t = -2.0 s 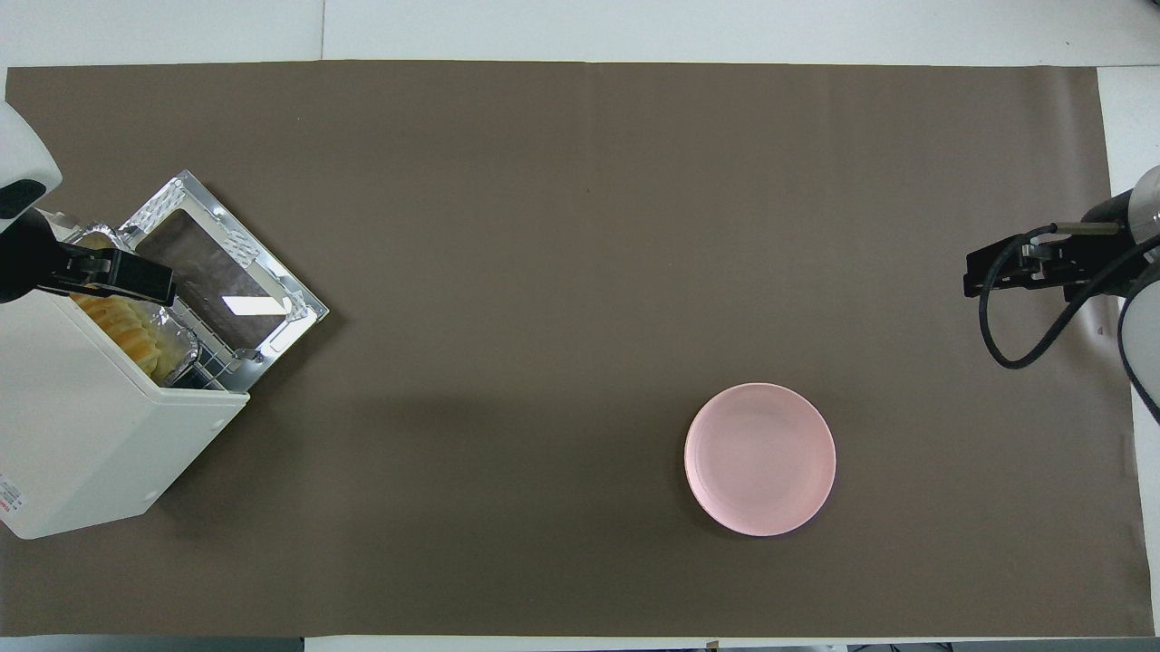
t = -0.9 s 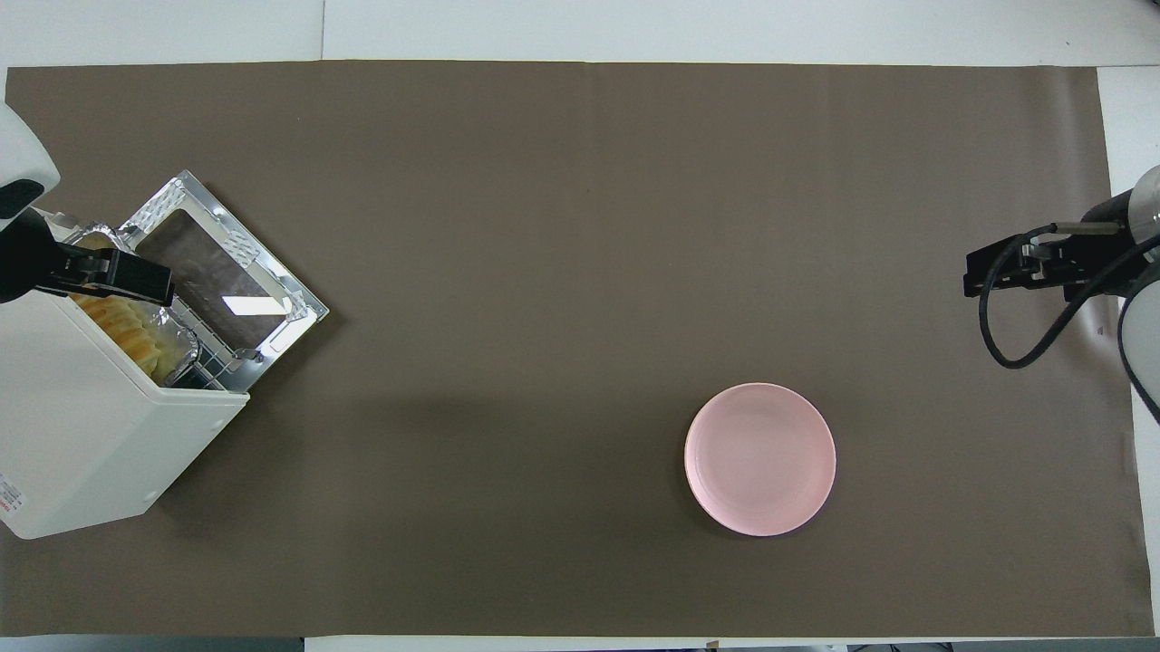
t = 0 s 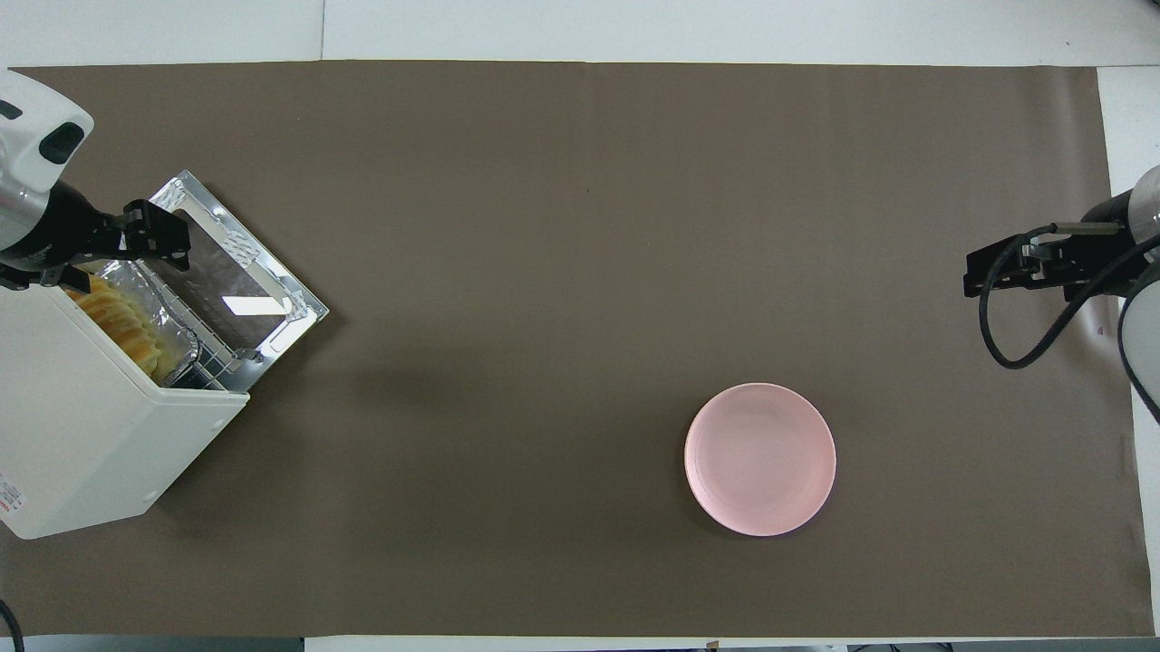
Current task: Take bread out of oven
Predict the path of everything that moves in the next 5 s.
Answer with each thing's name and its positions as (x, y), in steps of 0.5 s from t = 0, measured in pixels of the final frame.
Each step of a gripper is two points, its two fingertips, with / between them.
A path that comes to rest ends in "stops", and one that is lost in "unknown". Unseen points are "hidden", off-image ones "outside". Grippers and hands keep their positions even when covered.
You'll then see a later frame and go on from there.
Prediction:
aluminium foil tray: (125, 322) (125, 322) (125, 322) (125, 322) (125, 322) (201, 299) (301, 275) (445, 270) (530, 291) (556, 297) (571, 306)
golden ridged bread roll: (118, 326) (118, 326) (118, 326) (118, 326) (118, 326) (196, 299) (297, 270) (439, 263) (524, 285) (550, 290) (564, 299)
robot's left gripper: (177, 259)/(83, 281) (211, 216)/(134, 251) (203, 242)/(131, 277) (198, 256)/(130, 293) (204, 273)/(157, 302) (183, 261)/(182, 262) (364, 225)/(362, 225) (532, 289)/(531, 289) (580, 294)/(579, 294) (603, 298)/(602, 297) (628, 299)/(597, 294)

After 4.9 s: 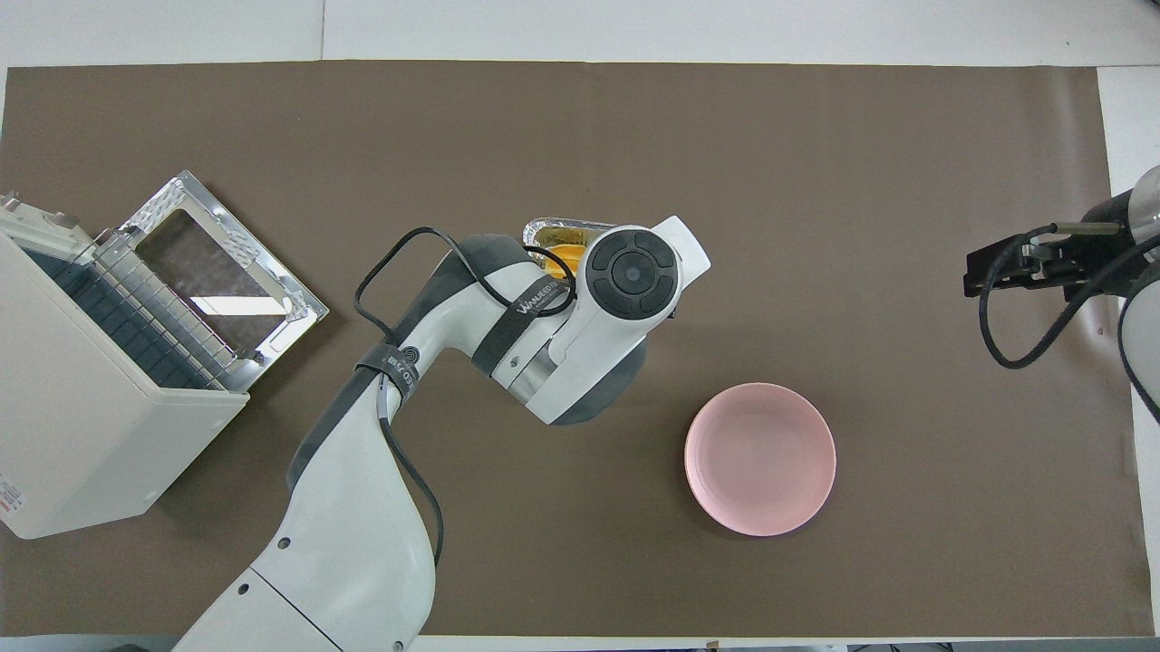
aluminium foil tray: (571, 306) (571, 306) (571, 306) (571, 306) (571, 306) (571, 306) (571, 306) (571, 306) (582, 297) (633, 257) (708, 233)
golden ridged bread roll: (564, 299) (564, 299) (564, 299) (564, 299) (564, 299) (564, 299) (564, 299) (564, 299) (574, 291) (624, 252) (696, 229)
robot's left gripper: (623, 300)/(603, 296) (593, 259)/(524, 255) (336, 202)/(248, 216) (141, 253)/(44, 279) (96, 335)/outside (100, 326)/outside (144, 338)/(45, 347) (140, 340)/(41, 350) (135, 342)/(33, 350) (131, 340)/(28, 349) (125, 340)/(22, 350)
robot's right gripper: (1066, 290)/(971, 286) (1066, 290)/(971, 286) (1066, 290)/(971, 286) (1065, 291)/(971, 287) (880, 286)/(795, 294) (708, 293)/(636, 291) (664, 308)/(596, 297) (657, 316)/(597, 305) (626, 330)/(606, 326) (649, 297)/(648, 297) (781, 245)/(780, 245)

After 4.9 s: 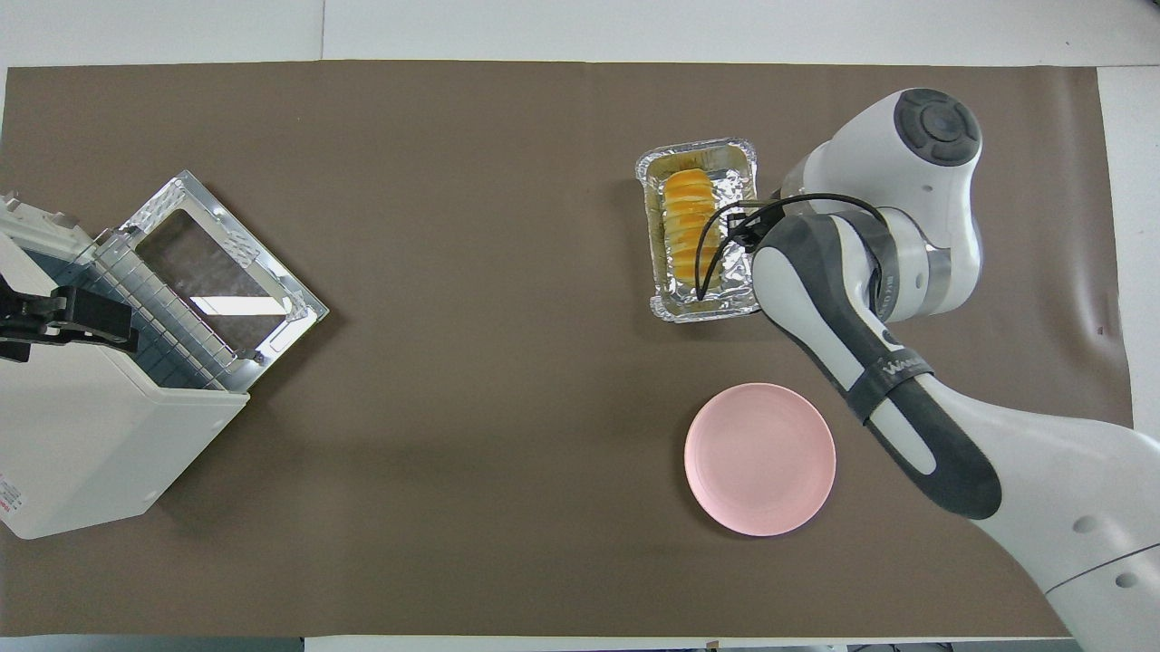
aluminium foil tray: (701, 230) (732, 244) (754, 254) stops
golden ridged bread roll: (691, 226) (717, 240) (736, 250) (736, 250) (736, 250) (736, 250) (737, 249) (768, 233) (820, 316) (772, 424) (760, 433)
robot's right gripper: (756, 245)/(754, 245) (797, 261)/(794, 262) (837, 241)/(784, 250) (779, 240)/(715, 248) (782, 236)/(722, 239) (773, 250)/(720, 251) (750, 258)/(732, 258) (766, 240)/(759, 241) (829, 317)/(820, 317) (777, 443)/(769, 443) (767, 442)/(760, 443)

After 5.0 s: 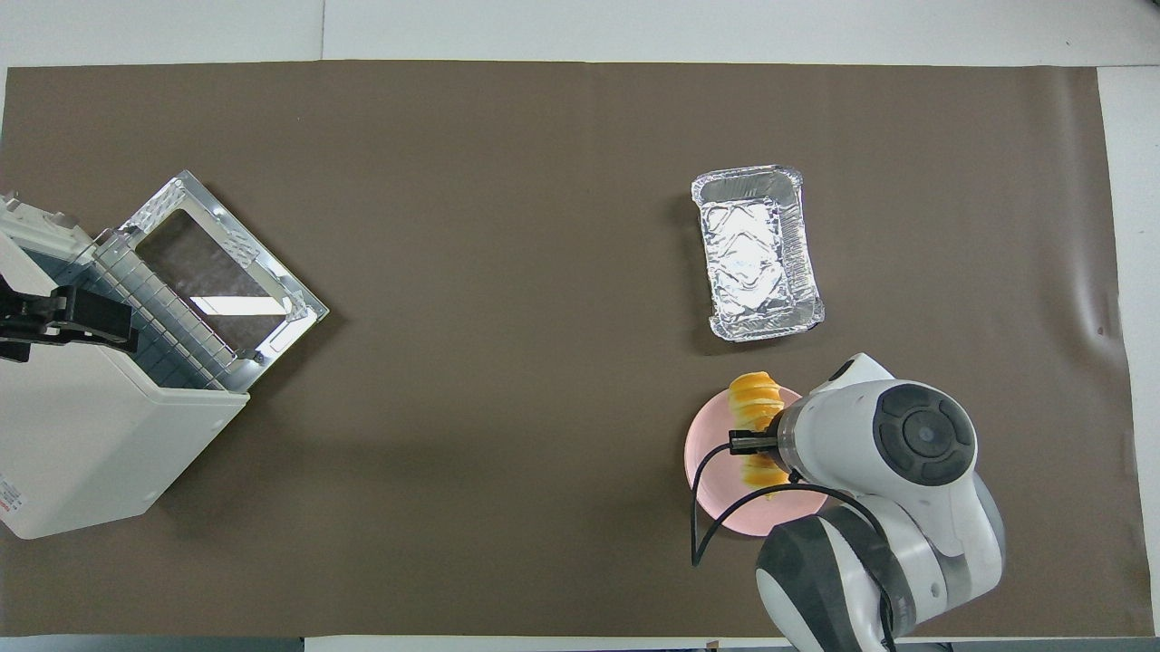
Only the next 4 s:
robot's right gripper: (766, 442)/(759, 442) (765, 450)/(757, 450) (793, 434)/(743, 433) (872, 348)/(790, 340) (992, 311)/(889, 324) (1047, 308)/(949, 332) (1077, 305)/(978, 321) stops

